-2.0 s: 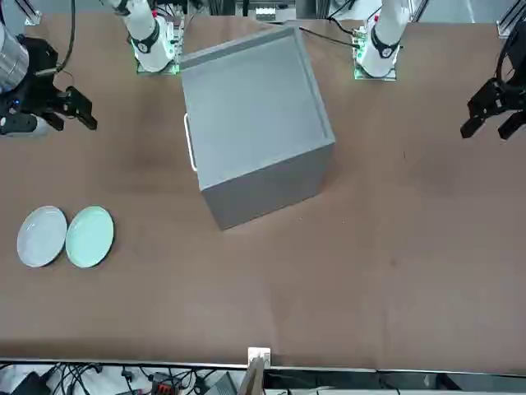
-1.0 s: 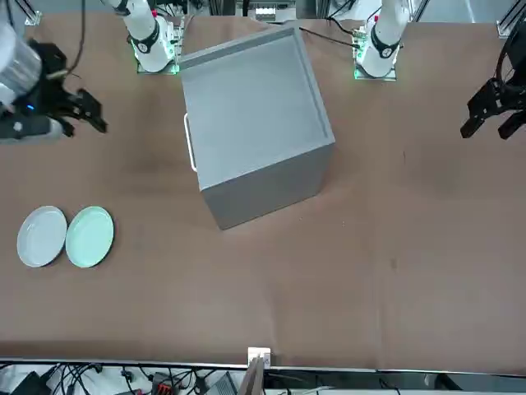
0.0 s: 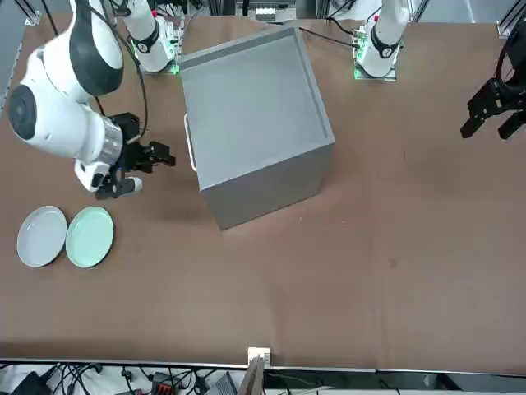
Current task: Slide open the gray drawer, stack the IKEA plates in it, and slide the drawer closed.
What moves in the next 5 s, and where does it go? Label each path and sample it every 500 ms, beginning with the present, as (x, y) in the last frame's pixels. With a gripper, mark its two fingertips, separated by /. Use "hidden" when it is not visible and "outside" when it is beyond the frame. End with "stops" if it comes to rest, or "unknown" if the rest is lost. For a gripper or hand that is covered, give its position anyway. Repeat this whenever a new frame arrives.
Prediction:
gray drawer with white handle: (242, 132) (242, 132) (242, 132) (242, 132) (242, 132) (242, 132) (241, 133) (227, 138) (211, 143) (197, 147) (187, 150)
left gripper: (174, 162)/(151, 170) (187, 156)/(166, 167) (192, 147)/(173, 162) (193, 147)/(175, 162) (193, 147)/(177, 162) (194, 148)/(180, 163) (193, 148)/(179, 163) (178, 151)/(165, 166) (161, 152)/(149, 168) (145, 152)/(134, 168) (134, 153)/(123, 169)

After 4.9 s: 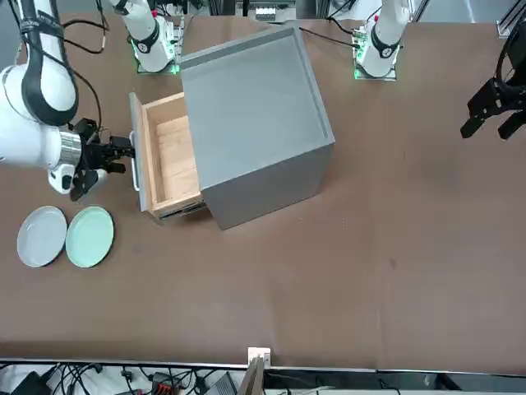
gray drawer with white handle: (188, 150) (182, 151) (176, 154) stops
left gripper: (136, 153)/(125, 170) (129, 151)/(118, 168) (121, 152)/(110, 170) (111, 156)/(95, 173) (93, 173)/(73, 189) (87, 203)/(66, 212) (84, 217)/(69, 221) (84, 217)/(72, 220) (86, 216)/(75, 219) (89, 216)/(78, 219) (84, 217)/(74, 219)

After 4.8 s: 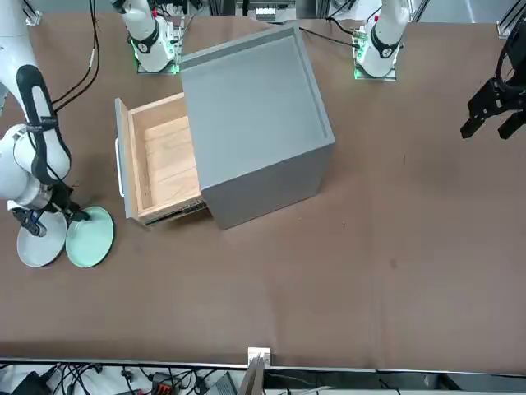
mint green plate: (90, 237) (86, 232) (83, 228) (67, 203) (98, 173) (129, 143) (151, 129) (163, 133) (174, 146) (176, 155) (176, 155)
left gripper: (90, 217)/(79, 220) (78, 216)/(69, 218) (66, 215)/(60, 216) (48, 187)/(44, 189) (78, 159)/(74, 162) (107, 131)/(103, 134) (128, 119)/(124, 122) (141, 123)/(138, 126) (157, 129)/(153, 132) (157, 132)/(153, 138) (103, 131)/(99, 137)

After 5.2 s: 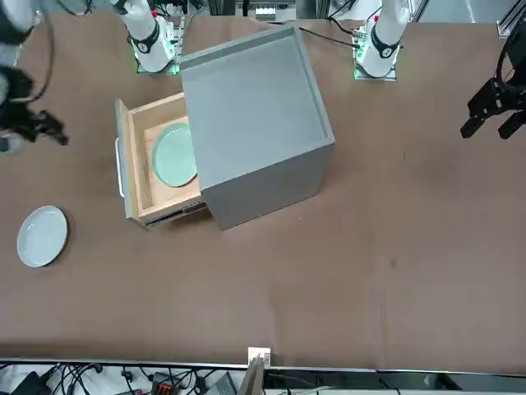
pale blue-white plate: (42, 236) (42, 236) (42, 236) (42, 236) (42, 236) (40, 237) (37, 239) (7, 216) (10, 166) (81, 135) (118, 133)
left gripper: (67, 139)/(63, 144) (43, 184)/(40, 189) (33, 210)/(30, 215) (32, 226)/(28, 230) (34, 230)/(30, 234) (30, 228)/(27, 232) (22, 225)/(19, 230) outside outside (55, 126)/(52, 130) (93, 124)/(90, 128)

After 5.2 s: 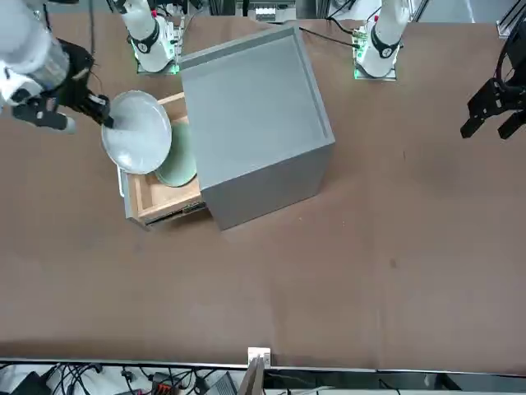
pale blue-white plate: (136, 132) (150, 136) (167, 142) (174, 149) (177, 152) (178, 154) stops
left gripper: (113, 123)/(109, 127) (127, 125)/(123, 129) (148, 129)/(144, 133) (159, 133)/(153, 139) (162, 132)/(156, 140) (144, 128)/(139, 135) (111, 137)/(96, 143) (92, 152)/(66, 157) (104, 165)/(82, 173) (116, 175)/(99, 182) (122, 177)/(108, 184)

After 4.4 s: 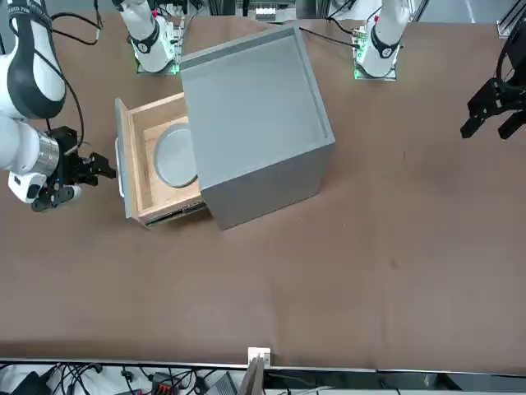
gray drawer with white handle: (174, 155) (178, 153) (181, 152) (190, 150) (199, 146) (208, 143) (217, 141) (223, 139) (235, 135) (240, 133) (242, 132)
mint green plate: (178, 155) (181, 154) (184, 153) (192, 151) (201, 147) (210, 144) hidden hidden hidden hidden hidden
pale blue-white plate: (178, 154) (181, 153) (184, 153) (192, 150) (201, 146) (210, 143) (217, 142) hidden hidden hidden hidden
left gripper: (115, 174)/(97, 182) (121, 177)/(106, 184) (126, 179)/(115, 186) (136, 179)/(127, 186) (146, 177)/(137, 184) (156, 174)/(148, 180) (165, 170)/(157, 177) (171, 165)/(164, 172) (184, 158)/(176, 165) (190, 154)/(183, 161) (192, 153)/(186, 160)

